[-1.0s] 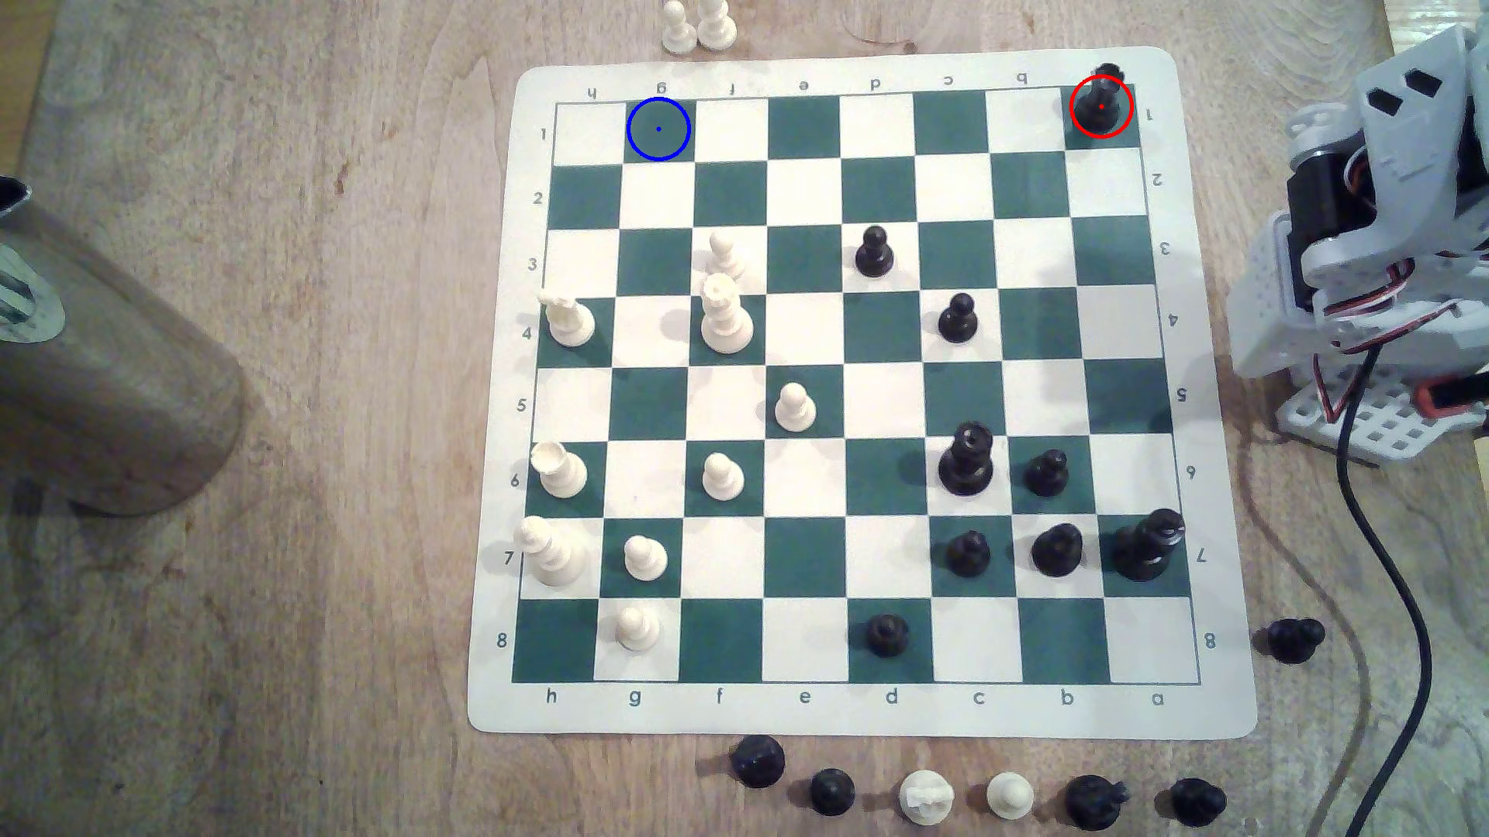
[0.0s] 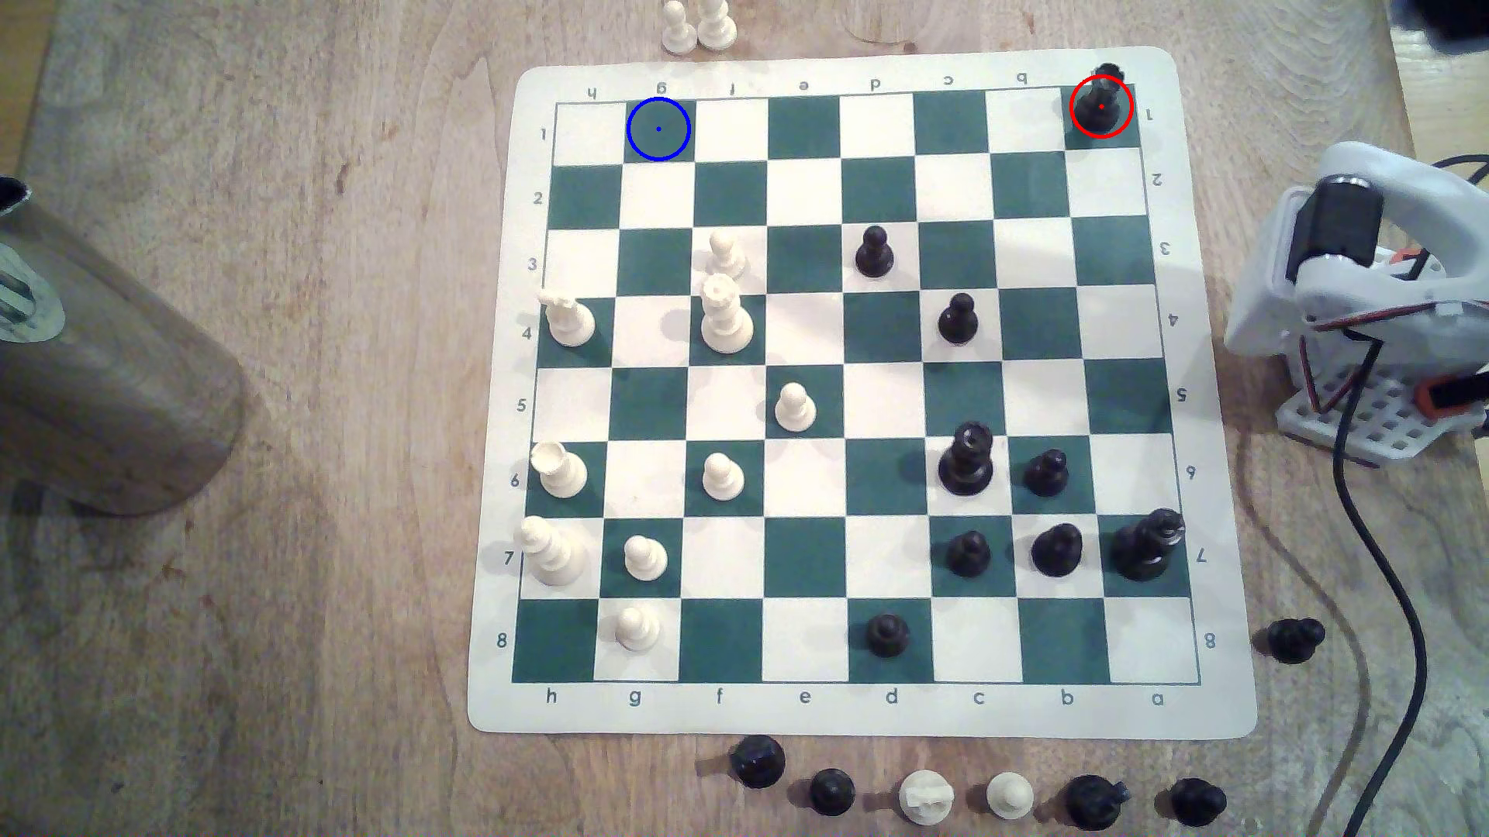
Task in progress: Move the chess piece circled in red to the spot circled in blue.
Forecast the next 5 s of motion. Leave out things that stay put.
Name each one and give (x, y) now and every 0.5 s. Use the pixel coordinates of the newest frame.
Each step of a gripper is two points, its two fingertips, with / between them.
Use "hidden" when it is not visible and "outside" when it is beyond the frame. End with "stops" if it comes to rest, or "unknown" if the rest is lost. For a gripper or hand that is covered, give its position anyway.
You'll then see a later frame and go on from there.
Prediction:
black chess piece: (1103, 98) (1103, 98) (1103, 98) (1103, 98) (1103, 98) (1103, 98) (1103, 98) (1121, 86) (947, 50) (813, 43) (739, 81)
gripper: outside outside (1161, 61)/(1198, 37) (1116, 59)/(1157, 35) (1106, 81)/(1142, 58) (1086, 85)/(1118, 64) (1081, 82)/(1097, 71) (1104, 71)/(1119, 62) outside (764, 69)/(772, 52) (686, 105)/(690, 88)

